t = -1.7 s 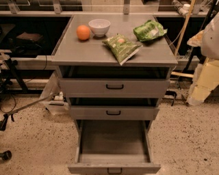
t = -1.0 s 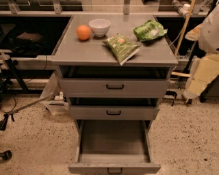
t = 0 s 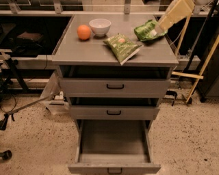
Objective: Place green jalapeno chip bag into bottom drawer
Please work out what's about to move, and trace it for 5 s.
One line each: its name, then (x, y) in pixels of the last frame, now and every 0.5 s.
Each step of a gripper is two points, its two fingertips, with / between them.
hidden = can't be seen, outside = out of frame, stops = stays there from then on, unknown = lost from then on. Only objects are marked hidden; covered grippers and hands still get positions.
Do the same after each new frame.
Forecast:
green jalapeno chip bag: (122, 48) (122, 48) (122, 48) (122, 48) (122, 48) (119, 48) (115, 48) (114, 48) (114, 47) (118, 45) (125, 43)
robot gripper with yellow fingers: (156, 31)/(162, 0) (158, 27)/(161, 0) (150, 31)/(153, 0) (135, 39)/(141, 6) (123, 51)/(129, 25) (113, 62)/(119, 40) (110, 65)/(116, 43) (109, 64)/(115, 45) (109, 63)/(113, 49) (114, 58)/(117, 48) (121, 52)/(123, 45)

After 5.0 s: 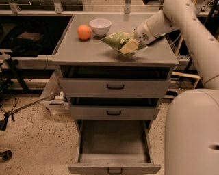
green jalapeno chip bag: (125, 43) (122, 46) (119, 34) (116, 16) (103, 14) (96, 21) (88, 42) (82, 74) (82, 101) (84, 116) (104, 123)
robot gripper with yellow fingers: (121, 52)/(123, 45) (119, 54)/(120, 47) (114, 43)/(117, 34) (107, 25)/(113, 15) (92, 24)/(100, 13) (89, 36)/(97, 21) (82, 59)/(93, 42) (76, 90)/(88, 73) (76, 116)/(87, 100) (79, 130)/(89, 116) (97, 134)/(108, 122)

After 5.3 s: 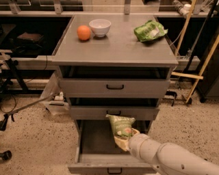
green jalapeno chip bag: (122, 129) (136, 130) (138, 132) (133, 130) (126, 128) (121, 134) (122, 136) (122, 140) (123, 144) (122, 144) (121, 146)
robot gripper with yellow fingers: (115, 138)/(125, 128) (128, 137)/(138, 130) (131, 138)/(141, 131) (126, 136)/(135, 130) (119, 133)/(127, 127) (115, 139)/(123, 133) (116, 140)/(124, 134) (117, 143)/(124, 137) (118, 146)/(125, 140) (117, 146)/(126, 139) (114, 147)/(130, 138)

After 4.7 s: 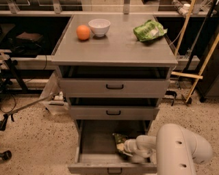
robot gripper with yellow fingers: (117, 146)/(127, 139) (113, 148)/(131, 137) (113, 148)/(135, 137) (115, 148)/(139, 136) (115, 151)/(142, 136) (113, 151)/(143, 138) (112, 151)/(144, 139) (123, 136)/(161, 129) (148, 117)/(189, 112) (167, 106)/(209, 104) outside

